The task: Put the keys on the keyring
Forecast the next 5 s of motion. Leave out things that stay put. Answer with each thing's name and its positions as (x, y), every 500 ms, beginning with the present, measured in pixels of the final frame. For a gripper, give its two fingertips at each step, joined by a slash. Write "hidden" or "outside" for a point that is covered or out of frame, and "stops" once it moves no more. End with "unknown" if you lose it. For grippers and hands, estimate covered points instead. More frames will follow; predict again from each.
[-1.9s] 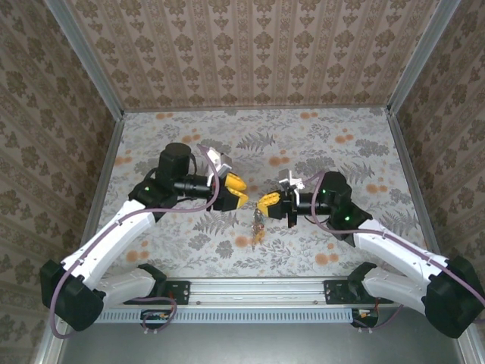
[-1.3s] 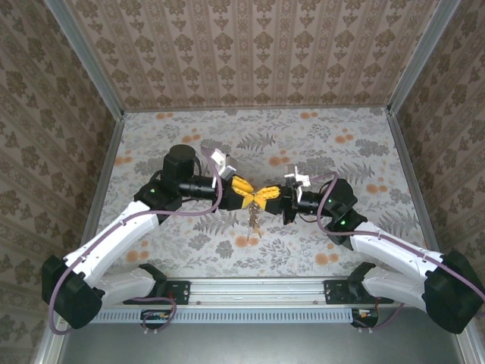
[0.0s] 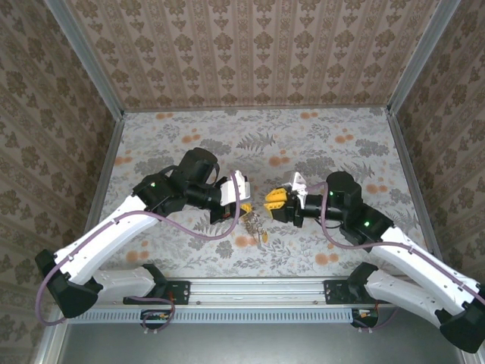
metal keyring bunch with yellow tag: (254, 227) (253, 230) (250, 235) (251, 237) (249, 238) (251, 238) (250, 238) (249, 238) stops
robot's left gripper: (250, 209)/(250, 209) (250, 211)/(250, 211) (247, 219)/(247, 219) stops
robot's right gripper: (264, 206)/(266, 199) (262, 203)/(265, 195) (288, 210)/(297, 207) (289, 218)/(296, 217) (287, 213)/(293, 213) (286, 210)/(289, 210) (288, 209)/(289, 209) (286, 210)/(286, 210) (284, 213)/(285, 213) (281, 213)/(286, 212) (280, 213)/(283, 213)

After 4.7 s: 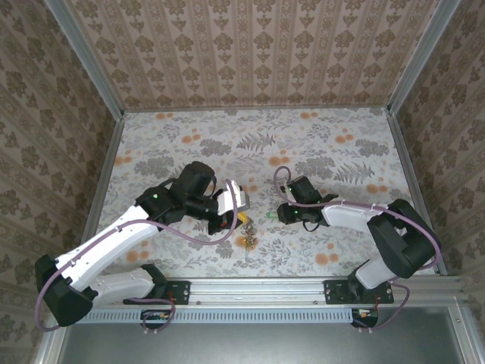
metal keyring bunch with yellow tag: (249, 237) (248, 232) (247, 228) (250, 228) stops
key with green tag: (273, 215) (272, 213) (271, 210) (263, 214) (258, 217) (260, 211) (261, 206) (258, 210) stops
robot's left gripper: (246, 220)/(246, 220) (246, 220)/(246, 220) (244, 217)/(244, 217) (248, 210)/(248, 210) stops
robot's right gripper: (280, 214)/(285, 213) (281, 212)/(281, 212) (275, 200)/(275, 200) (264, 211)/(264, 211) (258, 210)/(258, 210) (259, 208)/(259, 207) (270, 203)/(271, 202) (261, 209)/(261, 208) (256, 206)/(256, 205) stops

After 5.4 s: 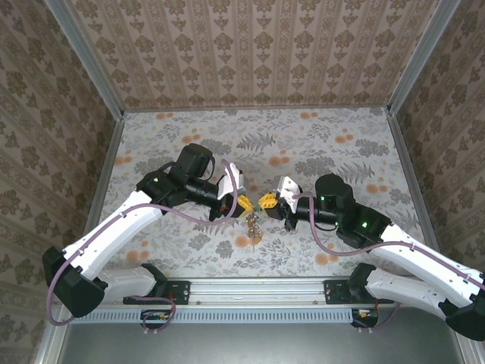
metal keyring bunch with yellow tag: (254, 227) (253, 228) (253, 229) (252, 230) (249, 229) (249, 229) (249, 229) (248, 229) (248, 228) (249, 226) (246, 220)
key with green tag: (258, 208) (256, 212) (256, 213) (255, 215) (255, 217) (255, 217) (255, 217) (255, 217) (254, 215) (253, 212) (254, 209)
robot's left gripper: (251, 210)/(251, 210) (251, 210)/(251, 210) (251, 210)/(251, 210) (251, 211)/(251, 211) (250, 210)/(250, 210) (250, 208)/(250, 208) (250, 208)/(250, 208) (250, 208)/(250, 208) (251, 209)/(251, 209) (249, 203)/(249, 203) (249, 198)/(249, 198)
robot's right gripper: (259, 203)/(259, 203) (257, 207)/(257, 206) (255, 208)/(255, 208) (255, 210)/(255, 209) (255, 212)/(255, 211) (254, 212)/(255, 211) (255, 212)/(255, 212) (254, 212)/(254, 212) (253, 212)/(253, 212) (252, 211)/(253, 209) (256, 215)/(258, 206)

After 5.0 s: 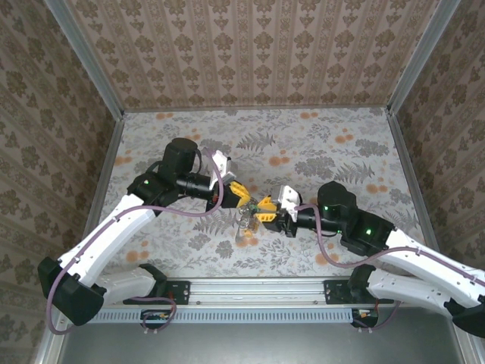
metal keyring bunch with yellow tag: (246, 220) (251, 226) (254, 227) (256, 227) (258, 227) (257, 232) (255, 231) (253, 233) (254, 235) stops
key with green tag: (254, 209) (253, 214) (256, 217) (260, 219) (264, 221) (263, 223) (260, 223) (261, 224) stops
robot's left gripper: (249, 198)/(249, 198) (251, 205)/(251, 205) (250, 207)/(250, 207) (250, 210)/(250, 210) (245, 196)/(246, 207) (253, 202)/(253, 211) (255, 206)/(255, 213) (255, 208)/(255, 214) (255, 210)/(255, 215) (256, 210)/(255, 217) (255, 215)/(254, 222)
robot's right gripper: (256, 215)/(258, 206) (255, 211)/(257, 203) (254, 212)/(255, 206) (255, 211)/(255, 210) (263, 209)/(263, 208) (260, 211)/(260, 211) (259, 215)/(259, 214) (259, 215)/(259, 215) stops

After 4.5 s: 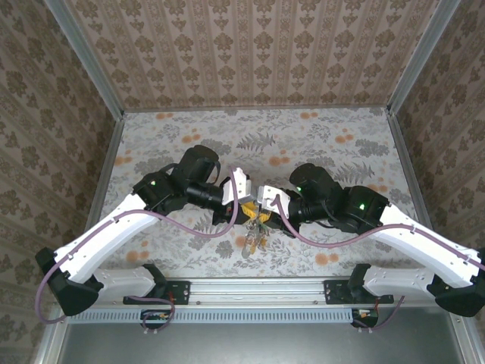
robot's left gripper: (256, 210)/(255, 217) (255, 215)/(254, 222) (254, 218)/(254, 223) (252, 221)/(252, 221) (251, 220)/(251, 220) (251, 218)/(251, 219) (249, 218)/(249, 218) stops

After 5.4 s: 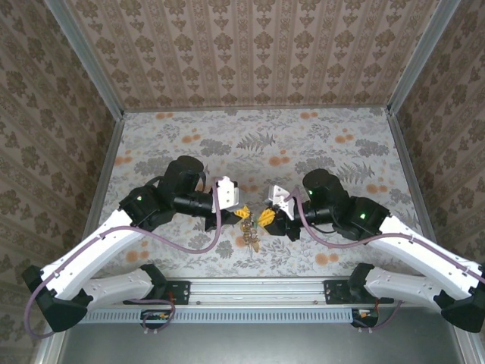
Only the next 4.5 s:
key with green tag: (253, 224) (258, 229) (258, 231) (259, 229) (259, 229) (259, 228) (259, 226) (264, 226) (261, 225) (260, 225)
robot's left gripper: (248, 214)/(248, 214) (251, 220)/(251, 220) (253, 220)/(253, 220) (253, 219)/(253, 219) (254, 219)/(254, 219) (254, 217)/(254, 217) (253, 217)/(253, 217) (242, 201)/(243, 215) (252, 201)/(252, 215) (254, 203)/(254, 214)
robot's right gripper: (259, 225)/(259, 221) (268, 220)/(269, 215) (258, 220)/(259, 214) (262, 222)/(262, 216) (258, 220)/(258, 215) (256, 222)/(256, 213) (256, 217)/(256, 217) stops

